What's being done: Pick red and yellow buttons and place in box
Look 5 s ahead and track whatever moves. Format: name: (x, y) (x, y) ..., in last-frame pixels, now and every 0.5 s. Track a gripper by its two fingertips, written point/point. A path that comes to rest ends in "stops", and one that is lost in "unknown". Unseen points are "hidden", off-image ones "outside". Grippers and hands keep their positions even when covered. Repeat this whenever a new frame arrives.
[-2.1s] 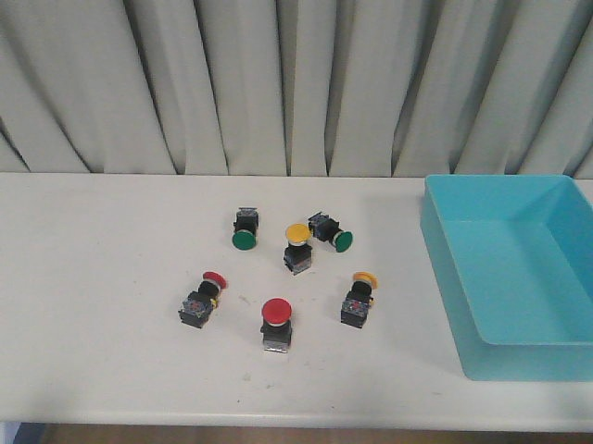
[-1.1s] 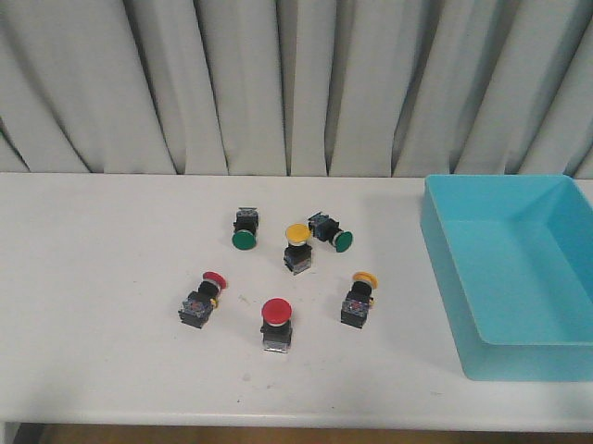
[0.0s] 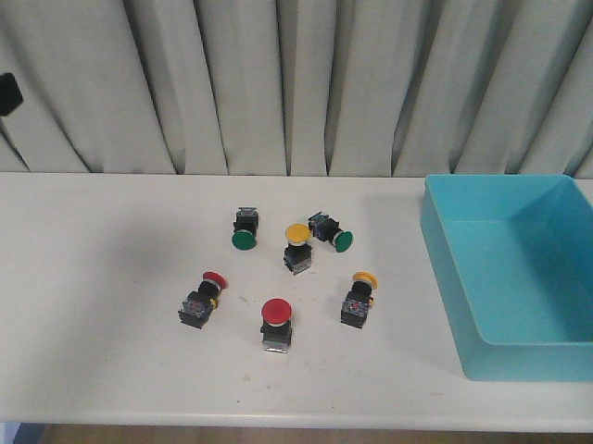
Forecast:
red push button: (276, 325) (276, 325) (276, 325) (276, 325) (279, 319) (295, 288) (310, 257) (356, 259) (379, 254) (381, 253) (385, 258)
robot's left gripper: outside (96, 115)/(150, 126) (244, 231)/(282, 252) (259, 292)/(296, 312) (272, 301)/(307, 321) (276, 311)/(305, 327) (302, 253)/(323, 263) (361, 235)/(383, 243) (386, 232)/(408, 239) (388, 230)/(409, 237) (384, 241)/(411, 252)
robot's right gripper: outside (583, 147)/outside (539, 219)/outside (468, 239)/(522, 229) (461, 247)/(514, 237) (460, 247)/(513, 238) (407, 279)/(452, 253) (375, 284)/(416, 251) (369, 278)/(409, 245) (376, 268)/(399, 250) (380, 272)/(399, 258)

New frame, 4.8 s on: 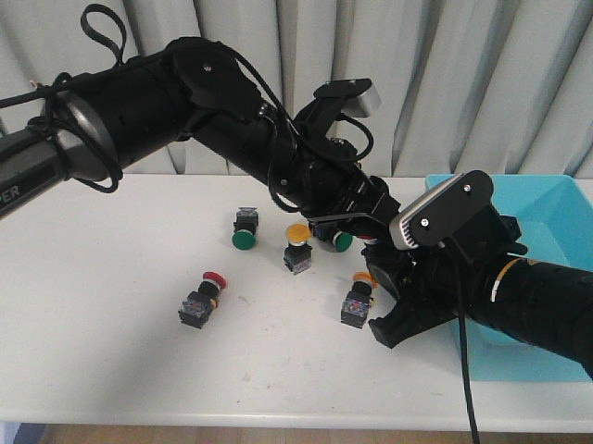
red push button: (382, 255) (389, 262) (485, 204) (489, 221) (478, 249) (465, 265) stops
robot's left gripper: (387, 232)/(408, 240) (382, 243)/(413, 257) (347, 207)/(372, 227) (268, 149)/(274, 154) (265, 147)/(265, 147) (263, 145)/(267, 149) (261, 111)/(300, 136) (297, 174)/(331, 194) (295, 197)/(328, 212) (298, 230)/(327, 243) (288, 239)/(314, 250)
robot's right gripper: (377, 268)/(399, 250) (381, 275)/(399, 260) (465, 225)/(488, 216) (497, 235)/(518, 233) (461, 257)/(479, 257) (458, 254)/(491, 251) (538, 113)/(587, 108) outside (551, 234)/outside stops

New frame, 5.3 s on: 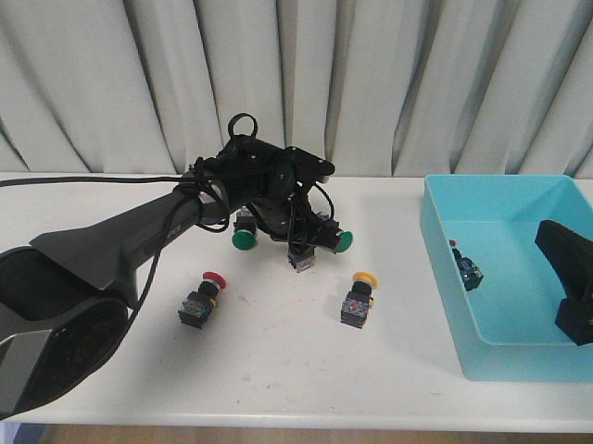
yellow push button: (300, 247) (322, 224) (387, 191) (430, 208) (443, 223) (448, 233) (482, 210) (525, 185) (516, 220) (496, 259) (495, 272)
robot's left gripper: (296, 239)/(314, 248) (317, 210)/(337, 217) (368, 170)/(392, 174) (411, 182)/(438, 188) (426, 203)/(455, 210) (433, 206)/(460, 221) (404, 179)/(449, 216) (281, 75)/(302, 95) (239, 58)/(239, 58) (239, 59)/(239, 59) (243, 62)/(243, 62)
robot's right gripper: (550, 235)/outside (517, 250)/(569, 235) (416, 268)/(456, 239) (415, 257)/(455, 227) (421, 246)/(450, 225) (421, 249)/(450, 228) (431, 235)/(462, 216) (532, 179)/(566, 175) (502, 236)/(528, 237) (486, 272)/(510, 272) (500, 222)/(531, 221)

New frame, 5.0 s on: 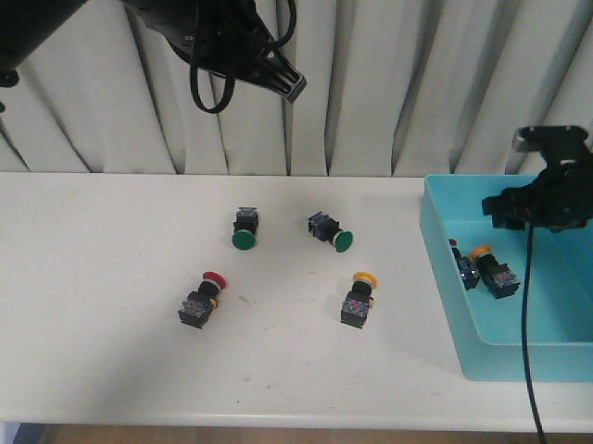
robot's left gripper: (243, 62)/(243, 62) (247, 62)/(247, 62) (247, 59)/(247, 59) (250, 55)/(250, 55) (249, 64)/(249, 64) (221, 26)/(221, 26) outside outside outside stops
robot's right gripper: (498, 225)/(530, 224) (591, 59)/outside outside outside stops

